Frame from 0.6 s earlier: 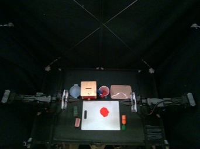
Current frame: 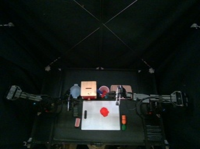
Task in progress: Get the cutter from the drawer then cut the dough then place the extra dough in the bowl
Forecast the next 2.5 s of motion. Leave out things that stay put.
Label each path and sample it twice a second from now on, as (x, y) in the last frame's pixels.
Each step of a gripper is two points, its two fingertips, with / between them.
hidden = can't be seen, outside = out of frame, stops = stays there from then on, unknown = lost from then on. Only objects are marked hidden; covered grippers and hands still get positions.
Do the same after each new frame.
red-fronted wooden drawer: (89, 94) (89, 94) (89, 94) (89, 94) (89, 97) (89, 100)
left gripper: (79, 102)/(80, 101) (85, 102)/(85, 100) (88, 101)/(88, 99) (90, 100)/(90, 98) (90, 103)/(90, 102) (90, 107)/(90, 106)
right gripper: (106, 94)/(106, 95) (97, 92)/(97, 93) (95, 92)/(95, 93) stops

